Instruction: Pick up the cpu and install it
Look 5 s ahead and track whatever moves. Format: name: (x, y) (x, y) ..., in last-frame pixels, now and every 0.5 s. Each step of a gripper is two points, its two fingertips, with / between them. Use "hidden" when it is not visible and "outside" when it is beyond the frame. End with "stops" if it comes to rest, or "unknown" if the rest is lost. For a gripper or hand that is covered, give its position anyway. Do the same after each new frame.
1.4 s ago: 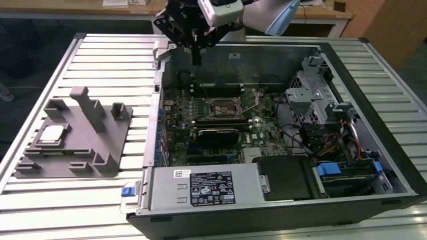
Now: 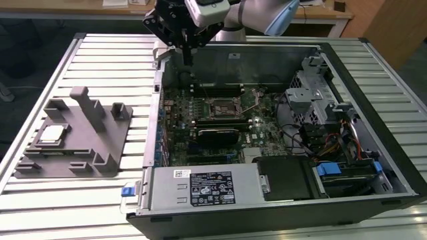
gripper: (188, 63)/(188, 63) (184, 63)/(184, 63) (180, 63)/(179, 63) (174, 64)/(173, 64) (167, 64)/(167, 64) (163, 64)/(162, 64) (157, 64)/(157, 64) (151, 64)/(151, 64) (144, 65)/(144, 65) (137, 65)/(137, 65) (130, 66)/(129, 66)

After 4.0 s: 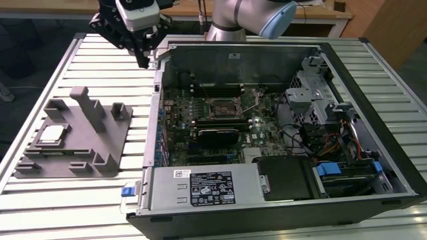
gripper: (144, 65)/(144, 65) (137, 65)/(137, 65) (130, 66)/(129, 66) (122, 66)/(122, 66) (115, 67)/(115, 67) (109, 67)/(108, 67) (103, 68)/(102, 68) (97, 69)/(97, 69) (91, 70)/(91, 70) (86, 71)/(85, 71) (81, 72)/(81, 72)

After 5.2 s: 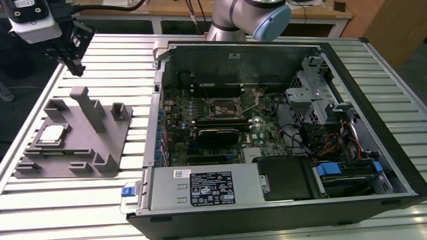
gripper: (79, 72)/(79, 72) (76, 74)/(75, 74) (72, 75)/(71, 75) (69, 77)/(68, 77) (66, 78)/(66, 78) (65, 80)/(64, 80) (63, 82)/(63, 82) (61, 84)/(60, 84) (59, 85)/(59, 85) (58, 87)/(57, 87) (56, 89)/(56, 89)

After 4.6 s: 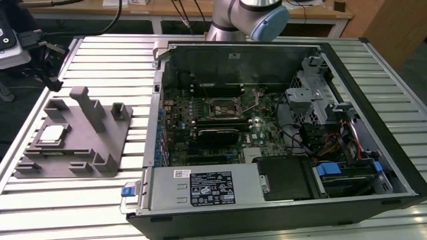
gripper: (57, 88)/(57, 88) (56, 90)/(56, 90) (55, 92)/(54, 92) (54, 94)/(53, 94) (52, 97)/(52, 97) (51, 99)/(51, 99) (50, 102)/(50, 102) (49, 104)/(48, 104) (47, 106)/(47, 106) (46, 109)/(46, 109) (45, 111)/(45, 111)

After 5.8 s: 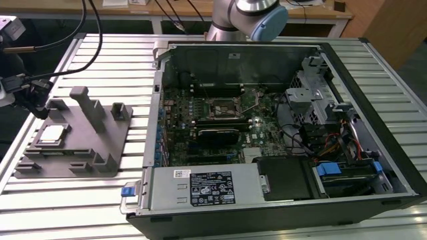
gripper: (45, 115)/(44, 115) (44, 117)/(44, 117) (44, 119)/(44, 119) (44, 121)/(44, 121) (44, 123)/(44, 123) (45, 125)/(45, 125) (46, 127)/(46, 127) (47, 129)/(47, 129) (48, 130)/(47, 130) stops

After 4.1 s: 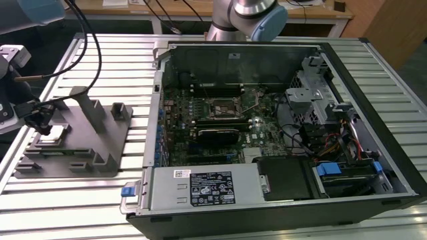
gripper: (48, 131)/(47, 131) (49, 132)/(48, 132) (50, 133)/(49, 133) (50, 133)/(50, 133) (50, 133)/(50, 133) (51, 133)/(50, 133) (51, 133)/(50, 133) (57, 133)/(44, 133) (59, 133)/(41, 132) stops

